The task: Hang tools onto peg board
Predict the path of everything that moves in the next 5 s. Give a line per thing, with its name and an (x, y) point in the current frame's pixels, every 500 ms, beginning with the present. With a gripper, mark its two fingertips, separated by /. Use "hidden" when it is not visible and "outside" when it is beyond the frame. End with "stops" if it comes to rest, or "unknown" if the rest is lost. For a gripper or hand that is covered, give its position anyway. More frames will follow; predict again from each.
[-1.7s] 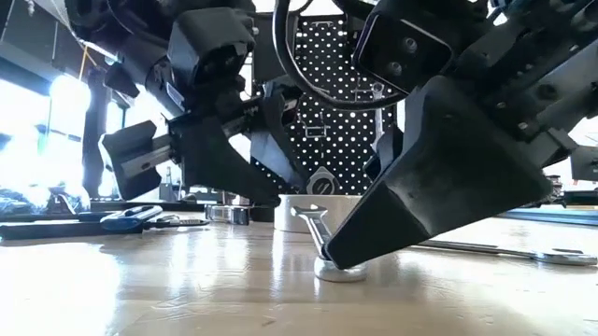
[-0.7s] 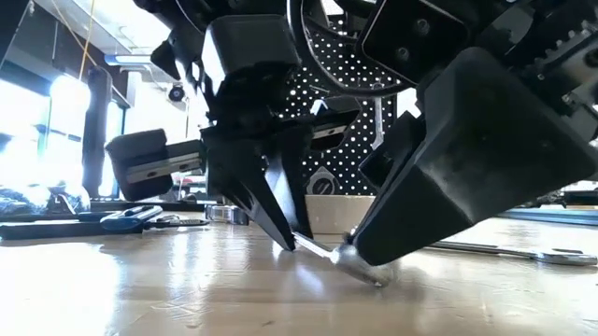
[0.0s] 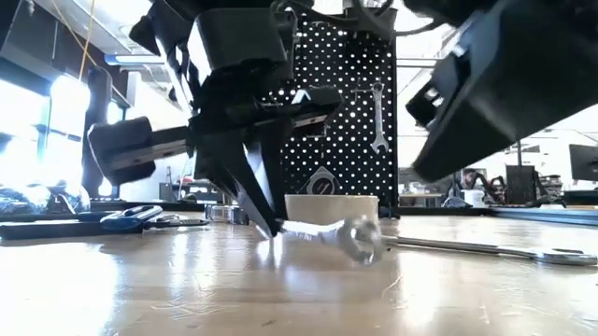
silver combination wrench: (325, 235) (275, 107) (245, 30) hidden hidden hidden hidden hidden hidden hidden (320, 61)
robot's left gripper: (282, 229)/(282, 229) (288, 110)/(287, 110) outside outside outside outside outside outside outside outside (304, 48)/(304, 48)
robot's right gripper: (434, 166)/(434, 166) (455, 57)/(454, 59) outside outside outside outside outside outside outside outside outside

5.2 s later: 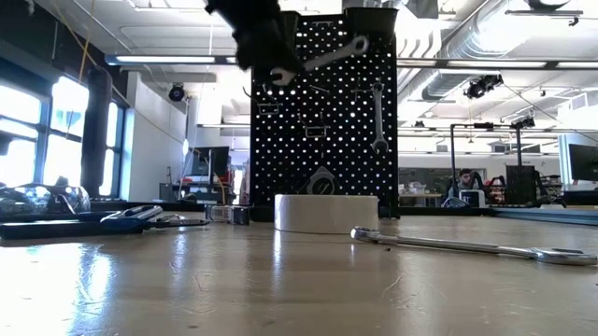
silver combination wrench: (320, 61) (324, 62) (324, 59) (303, 47) (264, 60) (255, 48) (261, 44) (270, 43) (278, 40) (277, 37) (275, 33)
robot's left gripper: (303, 70)/(303, 70) (313, 66)/(313, 66) (308, 66)/(308, 66) (278, 43)/(278, 43) (244, 65)/(244, 65) (238, 54)/(238, 54) (245, 47)/(245, 47) (264, 48)/(264, 48) (266, 43)/(266, 43) stops
robot's right gripper: outside (397, 61)/(411, 79) (387, 82)/(404, 92) (328, 121)/(344, 125) (262, 75)/(275, 86) (264, 28)/(273, 43) (274, 27)/(281, 42) (276, 27)/(282, 43) (277, 30)/(281, 39) (277, 27)/(281, 36) (279, 24)/(280, 26)

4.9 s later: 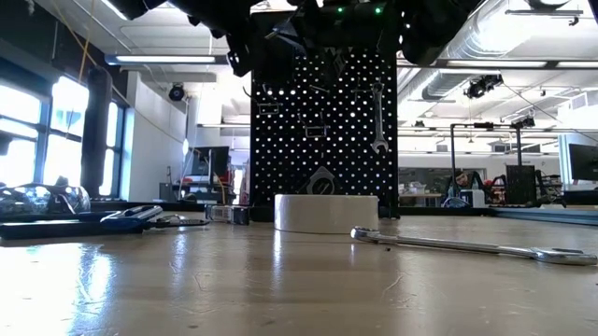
silver combination wrench: (275, 33) (274, 34) (297, 49) (320, 64) (339, 82) (356, 102) (359, 106) (349, 91) (323, 44) (302, 21) (306, 32)
robot's left gripper: (264, 42)/(264, 42) (260, 41)/(265, 56) (251, 17)/(258, 30) (244, 33)/(244, 37) (260, 44)/(258, 46) (258, 51)/(257, 53) (258, 51)/(256, 54) (257, 54)/(255, 57) (278, 41)/(278, 35) (305, 42)/(307, 33) (309, 39)/(309, 38)
robot's right gripper: (279, 24)/(280, 26) (280, 23)/(280, 23) (274, 33)/(274, 33) (314, 59)/(314, 59) (364, 77)/(364, 77) (359, 103)/(359, 103) (356, 103)/(356, 103) (351, 97)/(351, 97) (322, 10)/(322, 10) (300, 20)/(300, 20) (305, 33)/(305, 33)

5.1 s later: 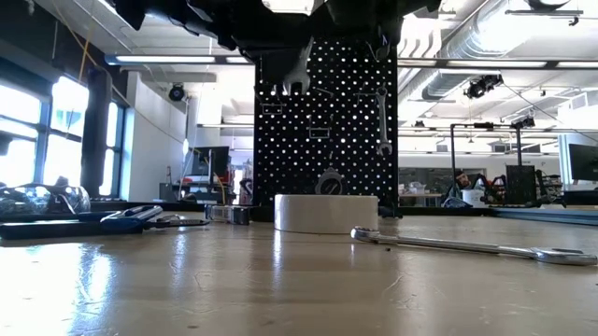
silver combination wrench: (308, 35) (309, 34) (302, 20) (322, 21) (361, 37) (372, 41) (367, 49) (363, 50) (360, 54) (360, 50) (362, 39)
robot's left gripper: (309, 37)/(309, 37) (312, 36)/(312, 34) (316, 26)/(315, 22) (322, 22)/(322, 22) (373, 57)/(373, 57) (380, 47)/(380, 47) (374, 55)/(374, 55) (368, 56)/(368, 56) (366, 57)/(366, 57) (365, 55)/(365, 55) (366, 45)/(366, 45)
robot's right gripper: (306, 32)/(306, 33) (305, 29)/(305, 29) (302, 16)/(302, 17) (341, 18)/(348, 27) (419, 60)/(430, 66) (425, 87)/(435, 84) (397, 32)/(389, 40) (408, 24)/(398, 32) (407, 39)/(397, 47) (411, 55)/(402, 62) (405, 76)/(399, 83)

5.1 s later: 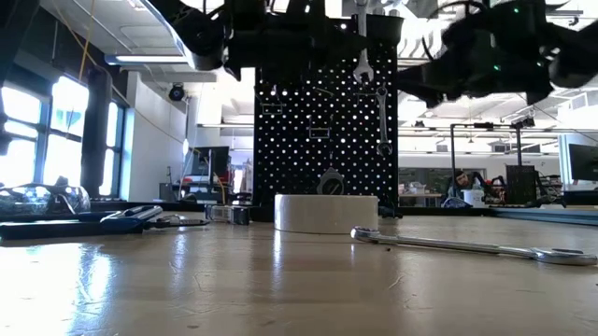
silver combination wrench: (363, 37) (371, 50) (371, 52) (369, 73) (374, 102) (377, 108) (374, 107) stops
robot's left gripper: (370, 42)/(370, 42) (378, 57)/(378, 56) (377, 59)/(377, 59) (371, 76)/(374, 73) (368, 79)/(373, 71) (374, 51)/(376, 41) (375, 51)/(377, 42) (374, 53)/(377, 44) (374, 58)/(377, 48) (374, 60)/(376, 51) (374, 63)/(376, 55)
robot's right gripper: (396, 73)/(391, 81) (370, 76)/(367, 83) (363, 81)/(363, 82) (365, 98)/(365, 98) (371, 121)/(372, 121) (375, 123)/(375, 123) (374, 121)/(374, 122) (366, 120)/(366, 120) (367, 125)/(367, 126) stops

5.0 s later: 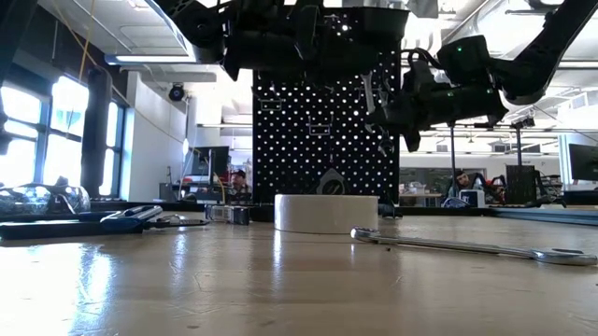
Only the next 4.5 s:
silver combination wrench: (370, 105) (370, 107) (371, 108) (373, 110) (370, 110) (367, 111) (367, 116) (367, 119) stops
robot's left gripper: (374, 63)/(376, 55) (373, 64)/(376, 55) (373, 64)/(376, 55) (373, 64)/(376, 55) (373, 62)/(376, 54) (373, 65)/(376, 56) (373, 65)/(376, 56) (367, 76)/(369, 69) (335, 93)/(332, 87) (274, 162)/(263, 158)
robot's right gripper: (367, 125)/(367, 125) (366, 117)/(366, 117) (366, 112)/(366, 112) (369, 123)/(369, 123) (368, 125)/(368, 125) (367, 130)/(367, 130) (367, 131)/(368, 134) (368, 134)/(371, 144) (383, 113)/(385, 124) (412, 95)/(409, 110)

